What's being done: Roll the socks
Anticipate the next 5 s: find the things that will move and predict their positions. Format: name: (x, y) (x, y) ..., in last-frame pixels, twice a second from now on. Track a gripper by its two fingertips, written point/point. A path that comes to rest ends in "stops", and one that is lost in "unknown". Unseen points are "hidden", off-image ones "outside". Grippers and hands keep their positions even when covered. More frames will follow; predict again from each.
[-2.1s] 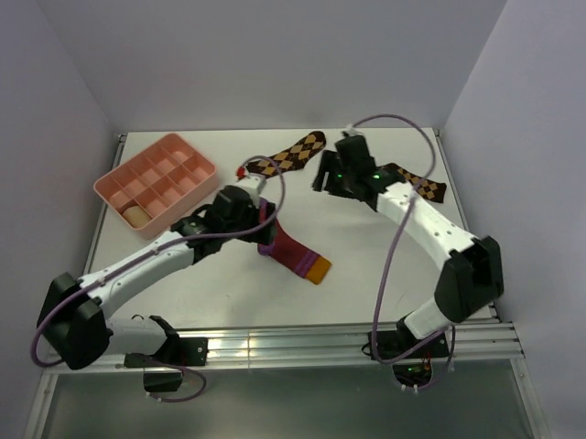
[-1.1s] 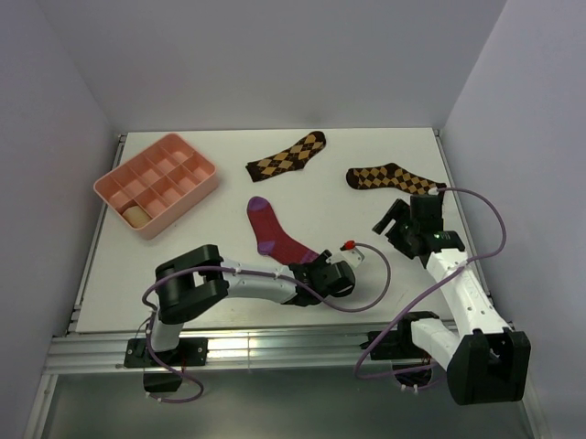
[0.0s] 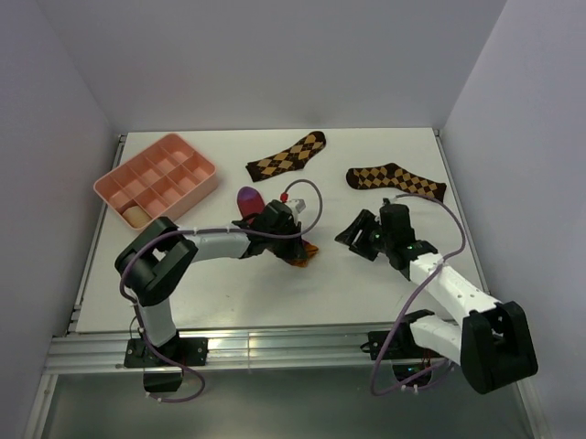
maroon sock with purple toe and orange cuff: (270, 231) (269, 229) (268, 229) (268, 229) (266, 227) (264, 225) (265, 225) (264, 224) (261, 221) (257, 218) (256, 218)
robot's left gripper: (307, 257)/(307, 257) (304, 252)/(304, 252) (304, 252)/(304, 252) (304, 253)/(304, 253) (299, 250)/(313, 254) (299, 259)/(311, 267) (299, 258)/(300, 259) (300, 257)/(300, 257) (296, 251)/(296, 251) (284, 249)/(284, 249) (285, 245)/(285, 245)
robot's right gripper: (337, 237)/(350, 246) (314, 247)/(326, 256) (303, 238)/(316, 250) (307, 245)/(309, 247) (309, 249)/(309, 249) (309, 250)/(309, 250) (308, 250)/(308, 250) (311, 226)/(321, 235) (319, 244)/(328, 252) (304, 248)/(311, 253) (294, 242)/(300, 246)

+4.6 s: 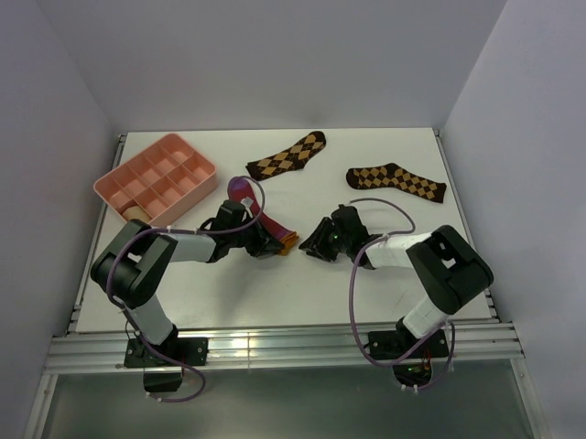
robot's left gripper: (284, 247)/(284, 247) (285, 245)/(285, 245) (281, 247)/(281, 247) (281, 249)/(281, 249) (268, 247)/(278, 240) (286, 245)/(297, 249) (291, 252)/(302, 259) (290, 251)/(297, 255) (291, 253)/(291, 253) (288, 253)/(288, 253) (285, 252)/(285, 252)
robot's right gripper: (300, 246)/(306, 251) (293, 240)/(299, 245) (288, 236)/(294, 240) (283, 235)/(289, 239) (288, 237)/(288, 237) (296, 243)/(296, 243) (297, 247)/(297, 247) (297, 248)/(297, 248) (296, 246)/(296, 246) (304, 225)/(314, 233) (294, 242)/(304, 250)

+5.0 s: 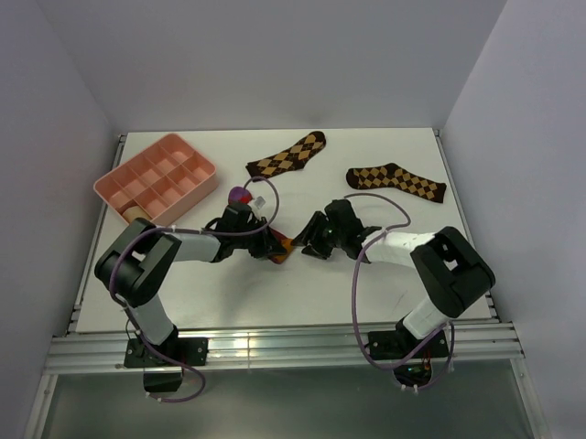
maroon sock with purple toe and orange cuff: (256, 228) (256, 230) (255, 231) (254, 232) (253, 231) (253, 230) (248, 232) (240, 235) (236, 237) stops
robot's left gripper: (286, 252)/(286, 252) (286, 255)/(286, 255) (286, 256)/(286, 255) (272, 248)/(284, 247) (280, 255)/(292, 261) (283, 256)/(283, 256) (279, 257)/(279, 257) (267, 253)/(267, 253) (263, 256)/(263, 256) stops
robot's right gripper: (293, 242)/(303, 249) (285, 243)/(295, 251) (290, 249)/(290, 249) (289, 249)/(289, 249) (289, 250)/(289, 250) (288, 250)/(288, 250) (289, 232)/(300, 239) (282, 238)/(294, 245) (269, 241)/(280, 247) (263, 245)/(271, 248) (261, 246)/(262, 246)

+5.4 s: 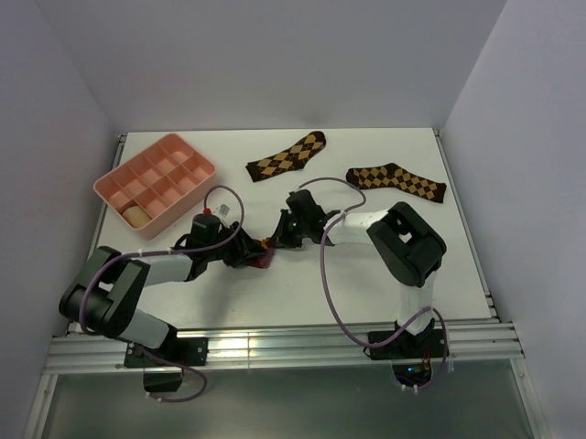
maroon sock with purple toe and orange cuff: (233, 241) (258, 236) (265, 232) (266, 233) (265, 233) (261, 231) (256, 229) stops
robot's left gripper: (256, 256)/(264, 250) (245, 239)/(253, 235) (247, 229)/(262, 227) (279, 249)/(294, 255) (296, 253)/(302, 256) (291, 254)/(291, 254) (275, 249)/(275, 249) (271, 248)/(271, 248) (270, 247)/(270, 247) (262, 245)/(268, 241) (279, 243)/(291, 246)
robot's right gripper: (271, 244)/(271, 244) (295, 240)/(295, 240) (301, 238)/(301, 238) (302, 240)/(302, 240) (301, 241)/(301, 241) (295, 240)/(297, 241) (284, 228)/(298, 234) (276, 234)/(288, 240) (271, 235)/(281, 240) (278, 235)/(281, 236) (285, 242)/(287, 244)

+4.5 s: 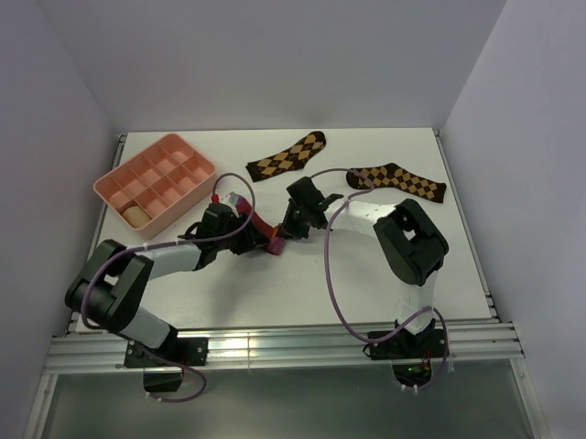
maroon sock with purple toe and orange cuff: (255, 228) (257, 231) (258, 232) (261, 235) (263, 237) (262, 238) (261, 239) (260, 238) stops
robot's left gripper: (261, 244)/(269, 241) (279, 244)/(291, 247) (284, 252)/(289, 254) (289, 253)/(290, 253) (283, 252)/(284, 252) (282, 254)/(283, 253) (280, 254)/(281, 254) (267, 250)/(277, 248) (281, 248)/(294, 253) (283, 252)/(289, 254) (282, 253)/(282, 253)
robot's right gripper: (279, 235)/(282, 236) (285, 243)/(288, 244) (286, 245)/(289, 246) (286, 243)/(299, 250) (289, 235)/(304, 245) (283, 239)/(297, 249) (286, 243)/(288, 245) (286, 243)/(288, 244) (287, 245)/(289, 246) (286, 245)/(289, 246) (278, 232)/(294, 241)

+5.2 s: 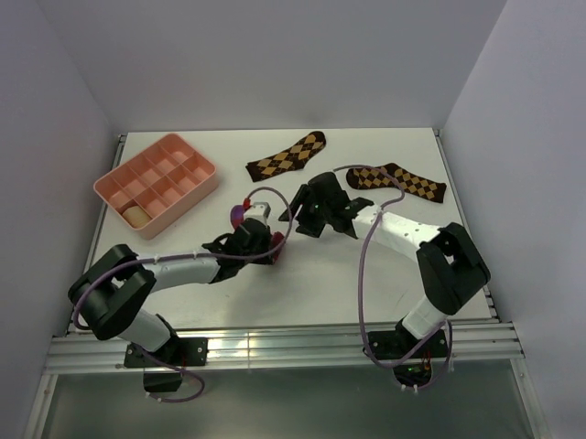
robot's left gripper: (274, 250)/(274, 250) (273, 245)/(273, 245) (274, 245)/(274, 245) (267, 242)/(273, 241) (254, 230)/(256, 229) (250, 248)/(252, 247) (251, 238)/(257, 235) (273, 245)/(286, 250) (271, 251)/(286, 258) (275, 246)/(291, 253) (278, 250)/(278, 250)
robot's right gripper: (281, 218)/(296, 229) (274, 233)/(290, 243) (273, 236)/(286, 246) (276, 240)/(276, 240) (280, 239)/(281, 241) (285, 241)/(288, 242) (284, 240)/(286, 242) (283, 240)/(286, 242) (282, 241)/(285, 243) stops

